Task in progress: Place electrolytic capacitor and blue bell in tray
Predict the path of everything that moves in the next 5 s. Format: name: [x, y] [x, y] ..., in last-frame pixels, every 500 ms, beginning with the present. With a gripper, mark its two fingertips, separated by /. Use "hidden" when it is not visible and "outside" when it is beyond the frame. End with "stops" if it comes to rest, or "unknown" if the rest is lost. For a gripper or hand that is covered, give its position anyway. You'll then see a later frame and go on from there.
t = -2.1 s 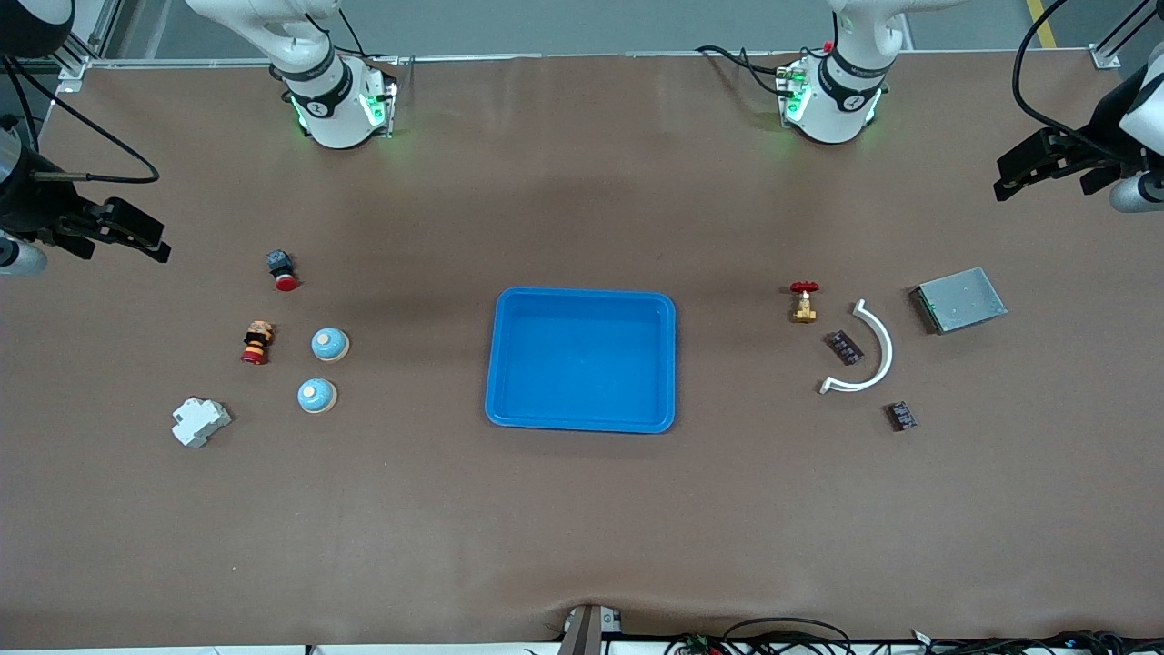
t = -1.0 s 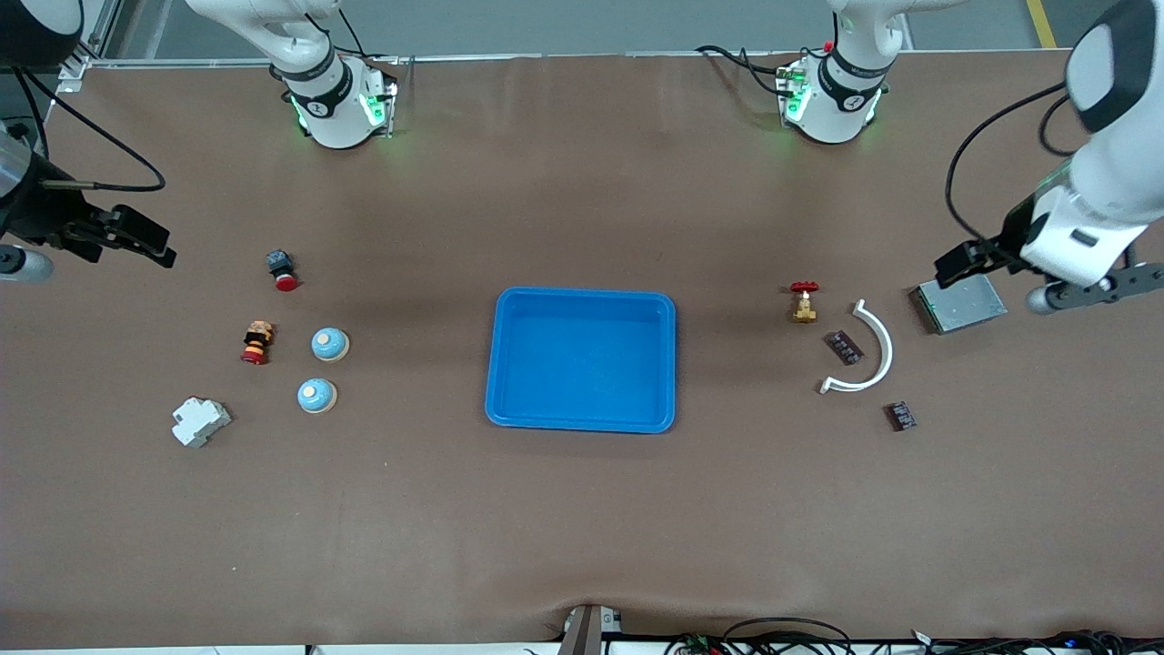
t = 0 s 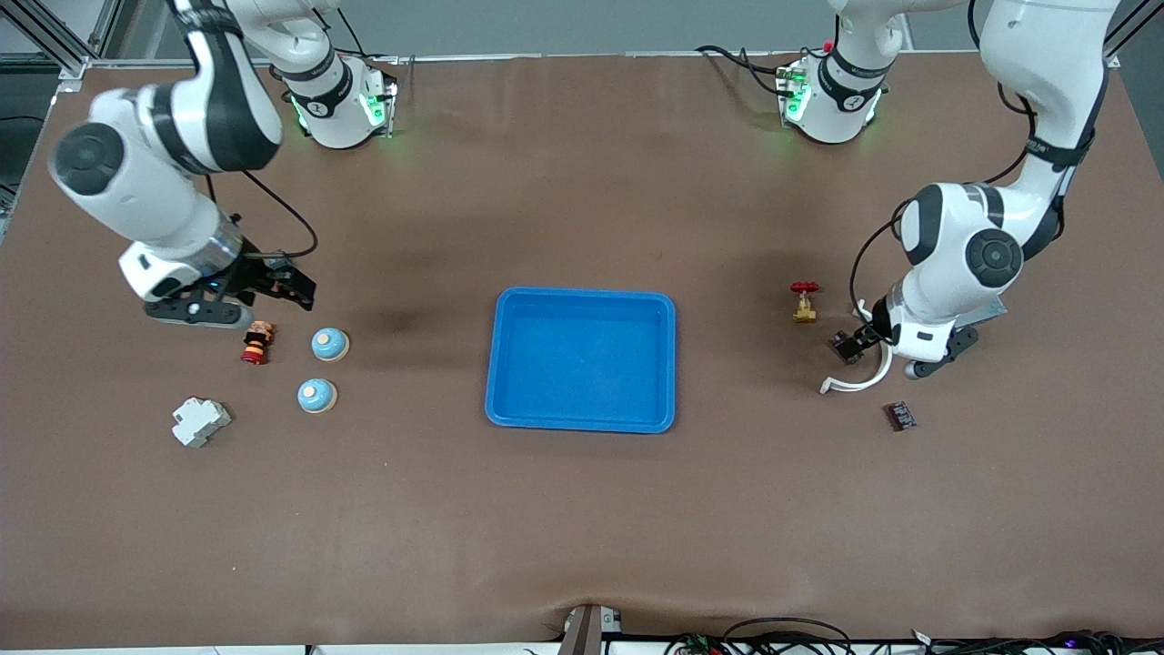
blue bell: [329, 344] [329, 344] [329, 344] [329, 344] [329, 344] [341, 343] [404, 337] [489, 323] [513, 327] [533, 333] [546, 337]
black electrolytic capacitor: [844, 346] [844, 346] [843, 346] [824, 348] [743, 339] [654, 336] stops
robot's left gripper: [843, 352]/[878, 328] [834, 358]/[858, 340] [839, 356]/[849, 347] [823, 357]/[835, 348] [733, 345]/[744, 334] [648, 334]/[656, 321] [641, 337]/[648, 325] [646, 373]/[668, 333] [800, 398]/[825, 348] [895, 408]/[927, 369] [890, 421]/[922, 396]
robot's right gripper: [257, 302]/[310, 306] [294, 325]/[342, 327] [289, 343]/[336, 344] [301, 347]/[346, 347] [305, 346]/[349, 347] [321, 343]/[353, 346] [391, 333]/[422, 342] [475, 313]/[504, 326] [523, 324]/[551, 340] [533, 328]/[560, 344] [528, 328]/[566, 350]

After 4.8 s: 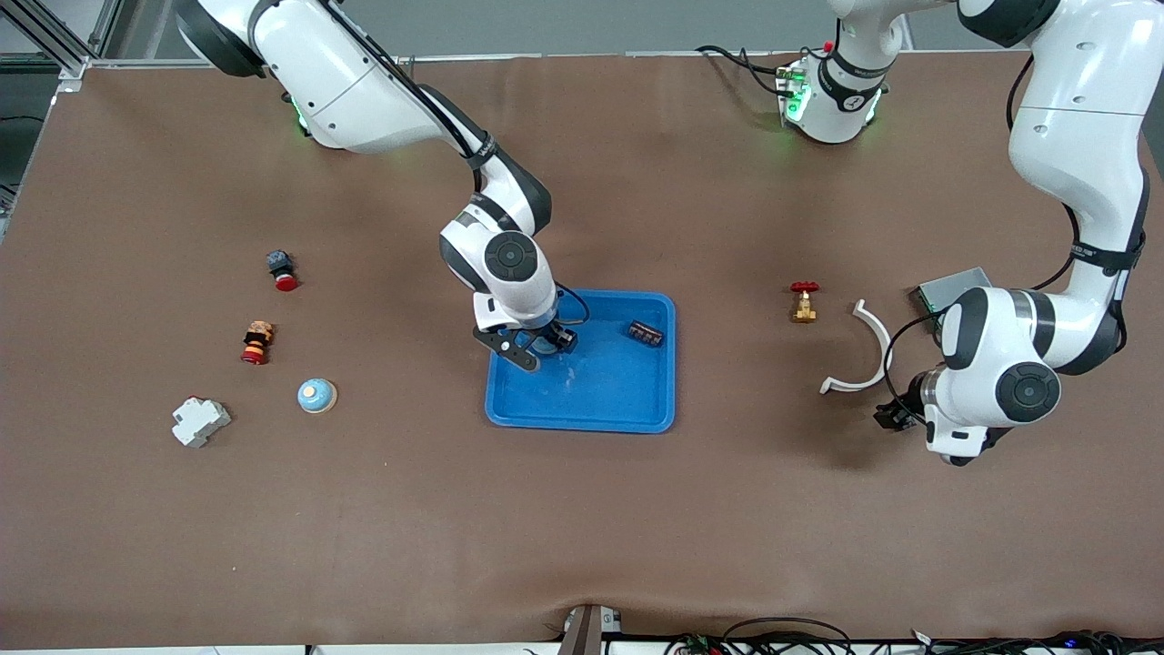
blue bell: [316, 395] [316, 395] [316, 395] hidden [316, 395] [316, 395] [316, 395] [316, 395] [316, 395] [318, 396] [353, 394]
black electrolytic capacitor: [895, 417] [890, 421] [885, 425] [805, 416] [696, 391] [643, 377] [633, 383] stops
robot's left gripper: [883, 411]/[919, 382] [893, 422]/[912, 408] [892, 425]/[905, 413] [794, 417]/[803, 401] [690, 388]/[698, 372] [643, 372]/[652, 358] [630, 392]/[645, 368] [680, 437]/[706, 392] [822, 430]/[869, 394] [959, 371]/[1025, 343] [1007, 306]/[1077, 279]
robot's right gripper: [531, 327]/[562, 346] [520, 332]/[561, 355] [453, 365]/[503, 378] [348, 389]/[402, 392] [299, 385]/[351, 384] [290, 389]/[340, 388] [289, 392]/[337, 391] [295, 393]/[341, 393] [297, 395]/[342, 395] [303, 399]/[337, 398] [331, 394]/[363, 397]

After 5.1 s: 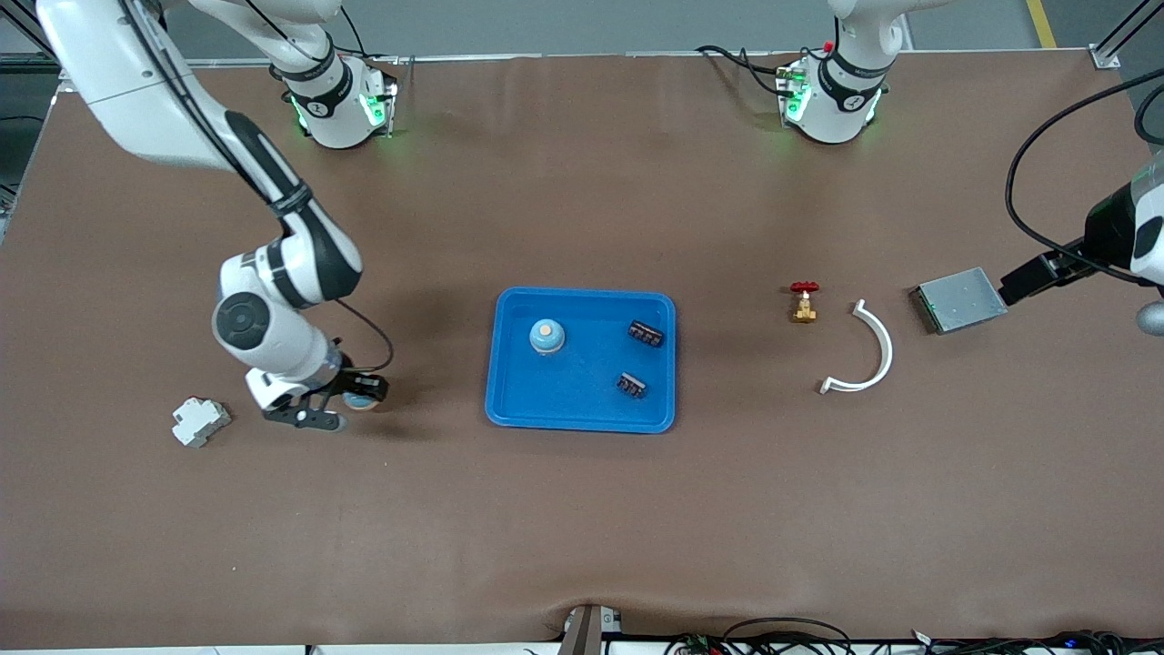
blue bell: [360, 393] [460, 360] [494, 365] [526, 370] [533, 382] [535, 382] stops
robot's left gripper: [1007, 298]/[1078, 271] [1013, 261]/[1083, 240] [1006, 244]/[1076, 223] [1006, 235]/[1076, 215] [1006, 232]/[1076, 213] [1006, 233]/[1075, 214] [1011, 234]/[1081, 214] [1011, 235]/[1082, 216] [1014, 241]/[1085, 223] [1010, 251]/[1080, 234] [1008, 260]/[1078, 243]
robot's right gripper: [348, 391]/[379, 395] [449, 352]/[480, 365] [500, 345]/[529, 362] [513, 357]/[541, 375] [521, 372]/[548, 389] [523, 370]/[549, 387] [525, 369]/[551, 387] [530, 367]/[556, 386] [525, 362]/[563, 387] [526, 352]/[567, 377] [454, 377]/[503, 397]

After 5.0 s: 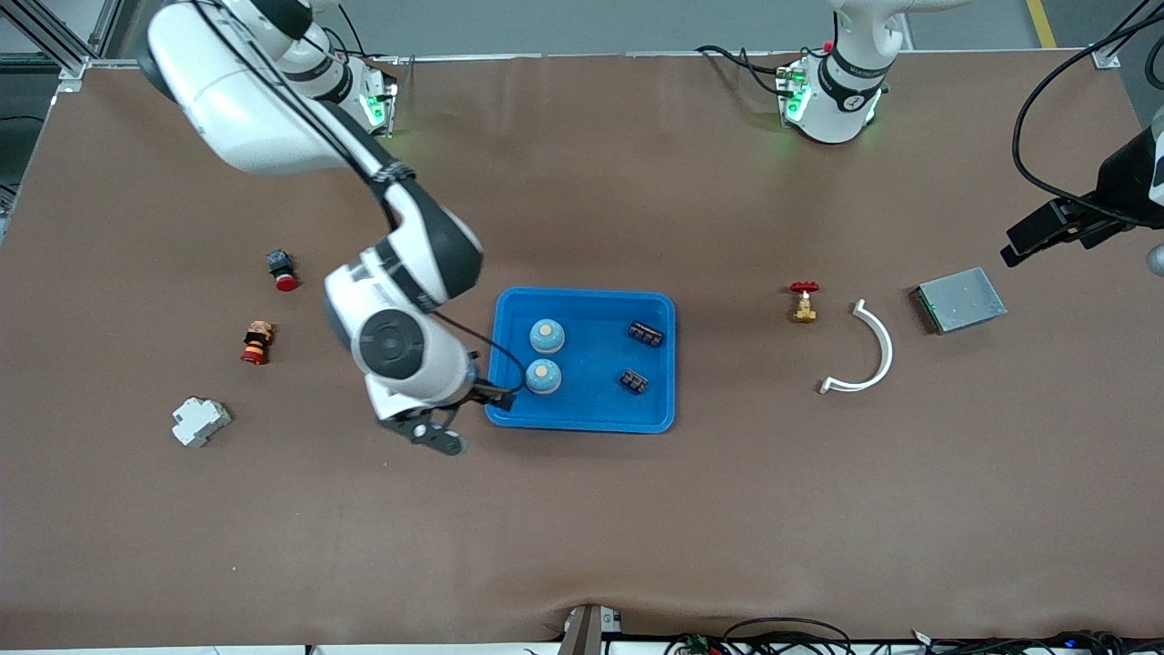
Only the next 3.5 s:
robot's left gripper: [1009, 260]/[1079, 243] [1010, 259]/[1082, 246] [1007, 258]/[1080, 247] [1010, 257]/[1083, 246] [1006, 240]/[1080, 230] [1011, 228]/[1090, 217] stops
robot's right gripper: [449, 379]/[499, 398] [327, 406]/[387, 408] [253, 408]/[316, 403] [190, 396]/[255, 390] [128, 331]/[196, 330] [107, 300]/[174, 302] [76, 276]/[145, 279] [47, 261]/[121, 264]

